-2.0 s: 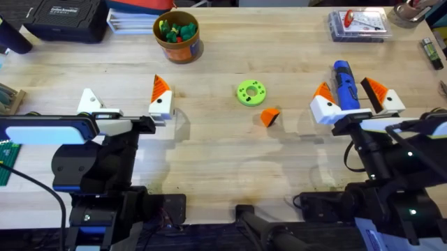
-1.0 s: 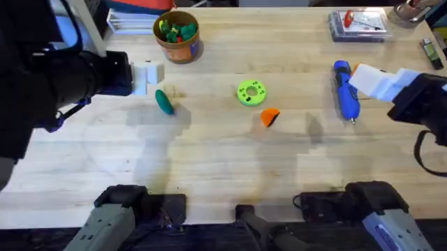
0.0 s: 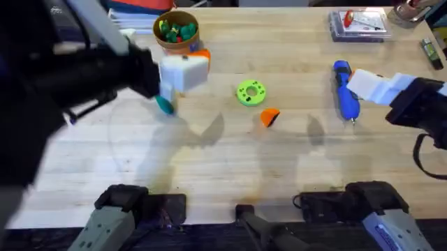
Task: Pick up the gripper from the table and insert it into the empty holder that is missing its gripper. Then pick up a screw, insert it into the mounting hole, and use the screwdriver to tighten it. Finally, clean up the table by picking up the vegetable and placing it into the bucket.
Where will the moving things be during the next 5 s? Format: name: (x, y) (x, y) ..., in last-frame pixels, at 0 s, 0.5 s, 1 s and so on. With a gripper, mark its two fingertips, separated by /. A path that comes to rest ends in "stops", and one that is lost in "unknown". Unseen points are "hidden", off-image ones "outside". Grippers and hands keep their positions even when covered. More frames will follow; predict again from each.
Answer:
orange gripper finger piece: (270, 117) (270, 117) (270, 117) (270, 117) (270, 117) (270, 117) (270, 117) (270, 117) (268, 119) (257, 85) (234, 82)
left gripper: (135, 33)/(208, 51) (147, 72)/(213, 94) (167, 90)/(223, 118) (181, 96)/(233, 132) stops
right gripper: (351, 73)/(380, 77) (351, 73)/(380, 77) (351, 73)/(380, 77) (351, 73)/(380, 77) (350, 73)/(380, 77) (341, 80)/(369, 83) (301, 101)/(326, 101) (265, 120)/(285, 114) (263, 126)/(272, 121) (252, 87)/(257, 89) (230, 82)/(234, 87)

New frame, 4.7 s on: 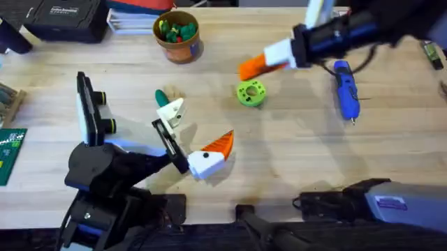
orange gripper finger piece: (251, 68) (222, 90) (196, 108) (187, 106) (181, 109) (180, 107) (181, 107) (187, 109) stops
left gripper: (182, 98)/(233, 130) (182, 98)/(233, 130) (181, 98)/(232, 128) (176, 96)/(228, 122) (175, 96)/(228, 120) (175, 96)/(227, 119) (193, 96)/(226, 120) (204, 100)/(231, 125) (206, 102)/(232, 127) stops
right gripper: (247, 68)/(251, 73) (218, 92)/(222, 97) (193, 111)/(197, 115) (182, 109)/(186, 113) (172, 112)/(178, 116) (171, 110)/(179, 115) (170, 107)/(184, 117) (170, 96)/(189, 119) (200, 76)/(223, 93) (230, 78)/(254, 82) (238, 100)/(259, 95)

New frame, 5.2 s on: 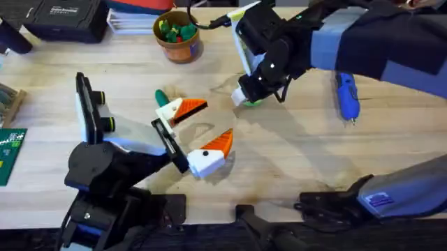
right gripper: (238, 105)/(258, 98) (241, 103)/(255, 98) (244, 102)/(252, 98) (245, 97)/(250, 95) (242, 81)/(247, 79) (229, 77)/(234, 76) (200, 93)/(205, 90) (172, 108)/(177, 105) stops

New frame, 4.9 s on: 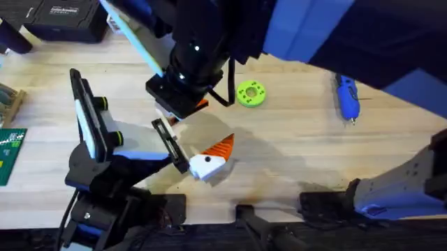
orange gripper finger piece: (189, 109) (189, 108) (188, 108) (188, 107) (189, 108) (189, 108) (194, 113) (199, 118) (203, 121) stops
small black screw: hidden hidden hidden hidden hidden (174, 107) (178, 113) (182, 119) (185, 123) stops
left gripper: (208, 102)/(234, 133) (207, 101)/(233, 132) (207, 101)/(233, 131) (206, 100)/(233, 131) (207, 101)/(233, 132) (207, 101)/(233, 133) (212, 106)/(229, 127) (216, 112)/(224, 122) (219, 116)/(221, 117) stops
right gripper: (172, 109)/(177, 106) (172, 109)/(178, 105) (171, 109)/(178, 105) (170, 108)/(180, 104) (171, 104)/(187, 98) (172, 100)/(194, 93) (205, 119)/(225, 100) (237, 139)/(257, 107) (270, 140)/(293, 104) (320, 85)/(358, 75) (334, 75)/(370, 75)

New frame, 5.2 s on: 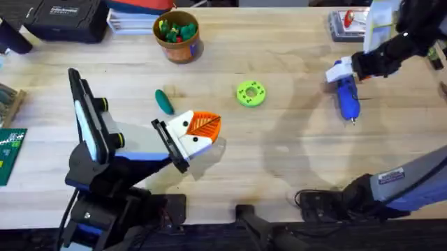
blue electric screwdriver: (346, 91) (346, 92) (361, 77) (371, 82) (340, 110) (332, 116) stops
right gripper: (328, 81)/(360, 80) (332, 81)/(356, 80) (350, 62)/(371, 61) (357, 62)/(379, 62) (326, 95)/(347, 93) (310, 106)/(342, 100) (307, 106)/(341, 99) (305, 106)/(340, 98) (305, 106)/(339, 98) (307, 107)/(340, 100) (316, 103)/(337, 99)

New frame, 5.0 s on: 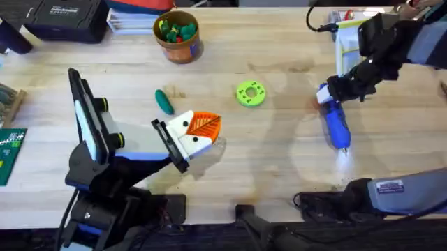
blue electric screwdriver: (335, 117) (337, 113) (336, 93) (292, 69) (248, 44) (213, 36) (187, 44) (177, 51) (177, 54) (178, 59) (178, 60)
right gripper: (316, 103)/(337, 99) (320, 98)/(341, 95) (328, 74)/(347, 71) (285, 45)/(303, 39) (243, 16)/(259, 8) (202, 7)/(219, 0) (168, 18)/(183, 4) (152, 34)/(162, 13) (154, 39)/(159, 19) (154, 46)/(157, 24) (154, 49)/(156, 26)

